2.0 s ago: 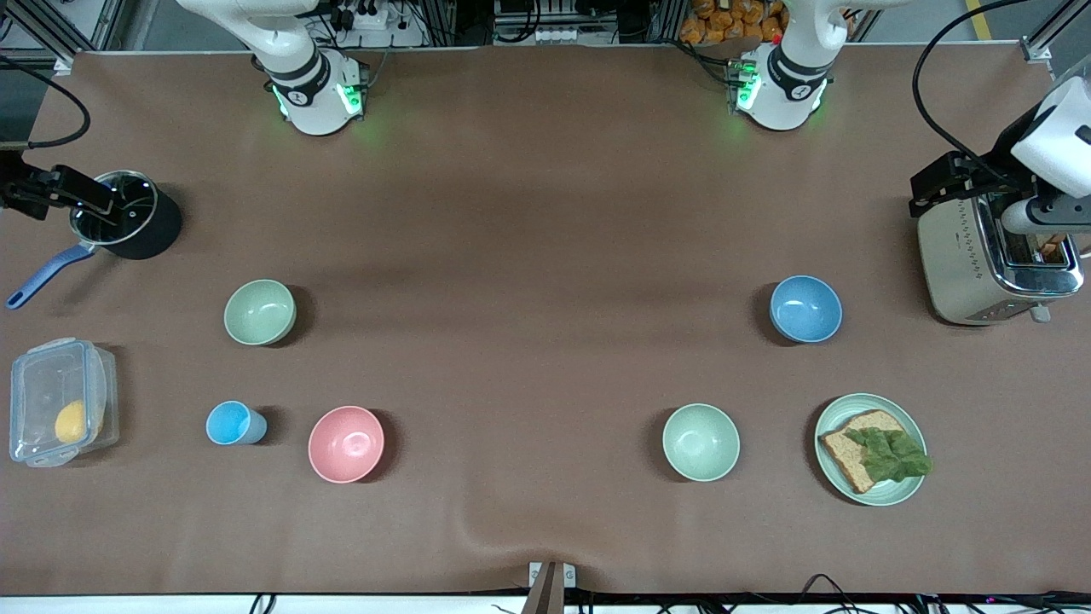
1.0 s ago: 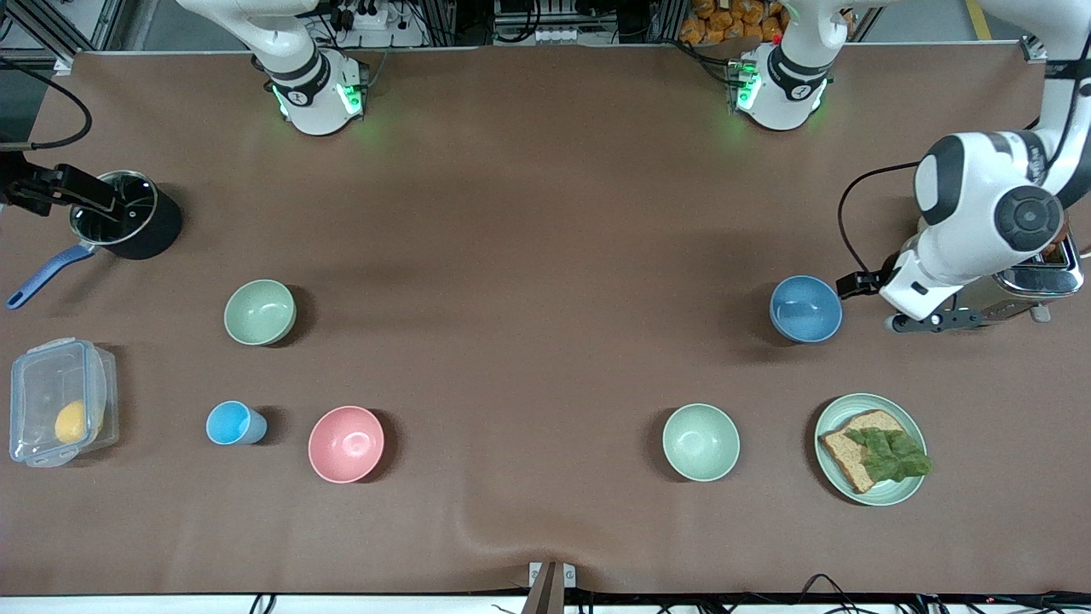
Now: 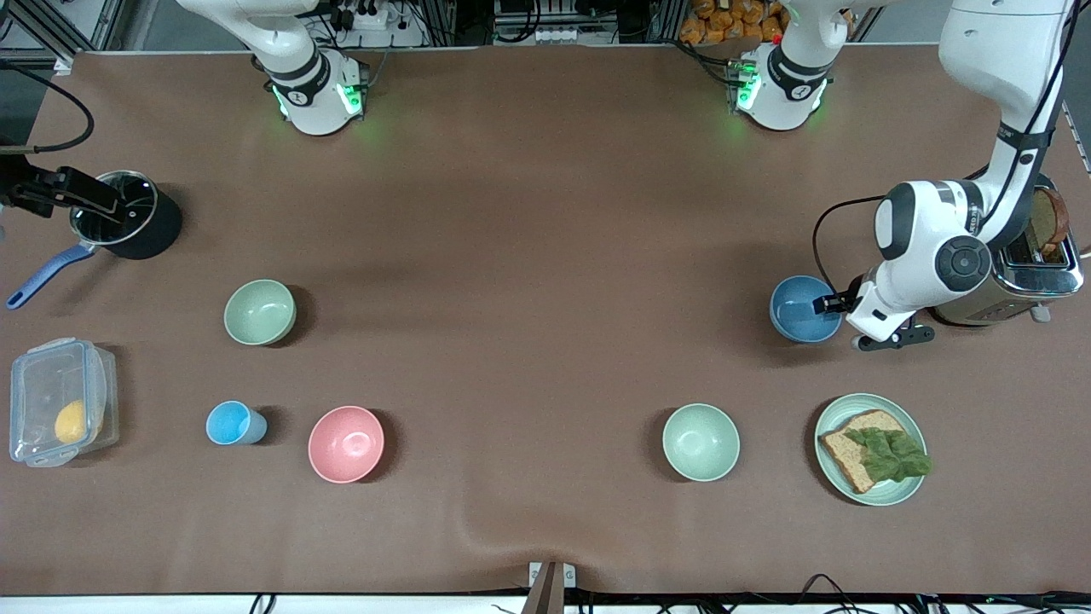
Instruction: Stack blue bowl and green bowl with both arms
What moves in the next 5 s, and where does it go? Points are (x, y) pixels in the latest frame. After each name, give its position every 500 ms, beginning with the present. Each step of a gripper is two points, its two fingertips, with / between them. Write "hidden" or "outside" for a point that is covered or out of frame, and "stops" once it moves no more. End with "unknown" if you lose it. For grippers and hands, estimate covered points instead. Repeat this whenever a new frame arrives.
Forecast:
blue bowl: (805, 309) (805, 309) (805, 309) (803, 316) (808, 322) (805, 327) (782, 331) (759, 336) (743, 338) stops
green bowl: (259, 312) (259, 312) (259, 312) (259, 312) (259, 312) (259, 312) (259, 312) (259, 312) (259, 312) (278, 318) (311, 327)
robot's left gripper: (821, 311)/(854, 305) (821, 311)/(849, 307) (824, 311)/(841, 308) (832, 313)/(835, 313) (838, 320)/(841, 319) (837, 325)/(840, 325) (816, 330)/(819, 329) (791, 330)/(794, 330) (776, 332)/(778, 331) stops
robot's right gripper: (56, 212)/(123, 216) (57, 213)/(124, 217) (59, 214)/(125, 218) (59, 214)/(125, 218) (61, 215)/(127, 219) (86, 287)/(141, 291) (169, 331)/(212, 334) (207, 321)/(246, 324) (231, 312)/(255, 314) (252, 316)/(254, 316) (285, 324)/(287, 324)

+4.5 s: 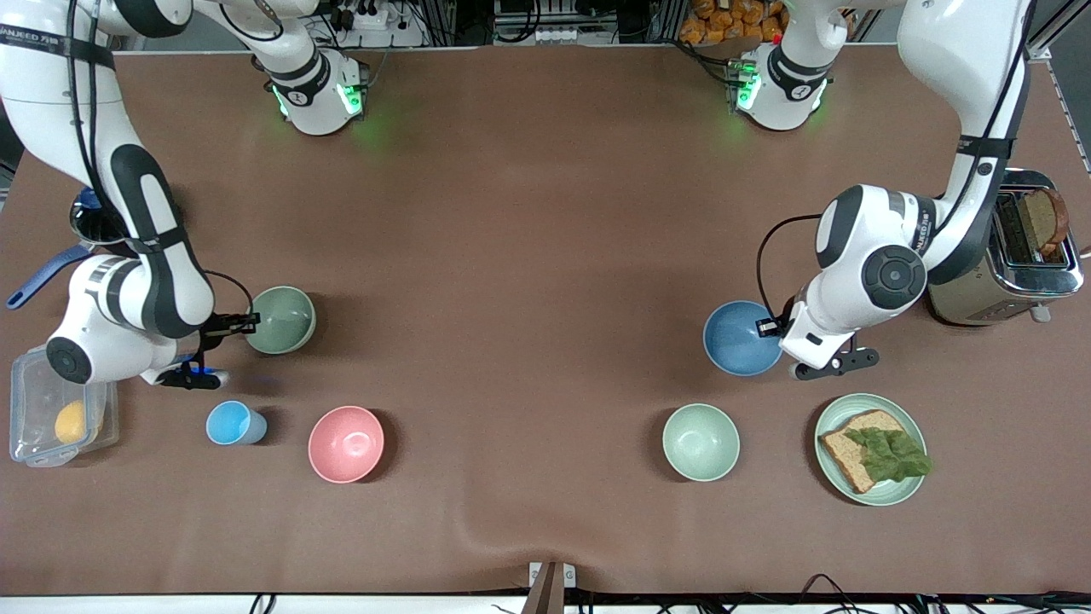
blue bowl: (743, 338) (743, 338) (743, 338) (743, 338) (742, 338) (742, 338) (733, 337) (687, 333) (641, 330) (600, 330) (566, 339)
green bowl: (280, 319) (318, 328) (421, 340) (498, 347) (530, 346) (532, 346) (532, 346) (532, 346) (532, 346) (532, 346) hidden
robot's left gripper: (775, 332)/(778, 331) (775, 332)/(778, 332) (775, 332)/(777, 332) (774, 332)/(777, 332) (774, 332)/(776, 332) (774, 332)/(776, 332) (772, 333)/(774, 332) (761, 334)/(764, 333) (703, 326)/(705, 325) (615, 322)/(617, 321) (573, 336)/(576, 335)
robot's right gripper: (254, 317)/(256, 317) (292, 324)/(294, 324) (400, 328)/(402, 329) (479, 330)/(480, 332) (512, 326)/(514, 327) (502, 322)/(525, 340) (470, 336)/(491, 377) (461, 348)/(477, 388) (467, 349)/(483, 389) (465, 353)/(479, 394) (463, 356)/(477, 397)

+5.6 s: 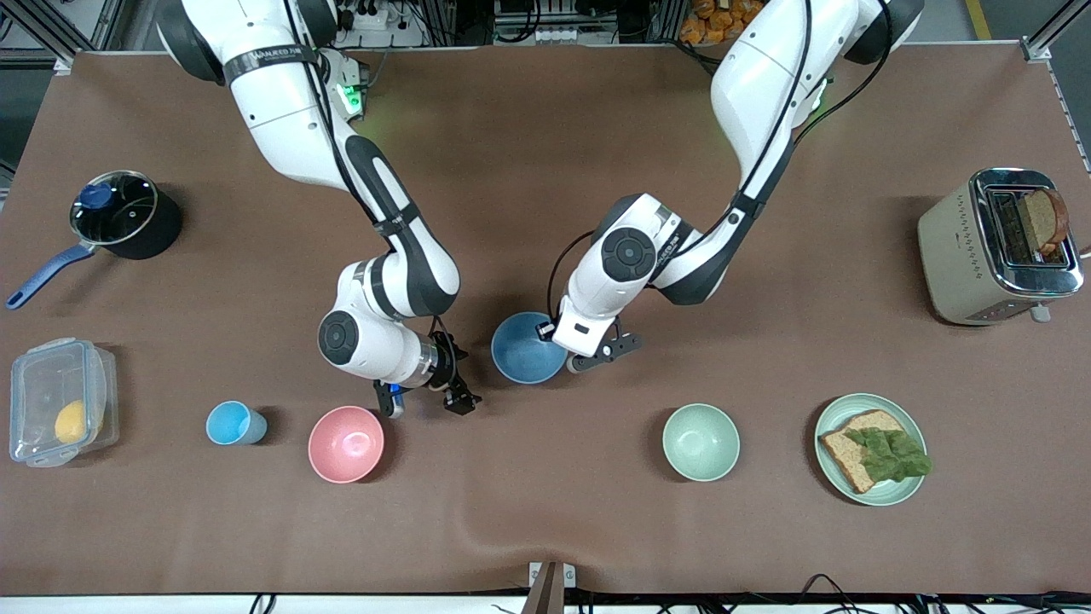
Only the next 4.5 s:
robot's left gripper: (557, 338)/(560, 337) (554, 342)/(559, 340) (537, 350)/(571, 336) (541, 352)/(584, 334) (648, 350)/(697, 325) (869, 274)/(936, 262) (884, 227)/(956, 220) (880, 220)/(951, 213) (886, 212)/(959, 210) (892, 212)/(965, 209)
robot's right gripper: (465, 358)/(477, 399) (467, 358)/(479, 399) (479, 354)/(491, 395) (482, 355)/(494, 396) (487, 356)/(498, 397) (489, 356)/(503, 397) (444, 352)/(471, 387) (319, 346)/(357, 369) (221, 317)/(269, 333) (149, 274)/(208, 279)

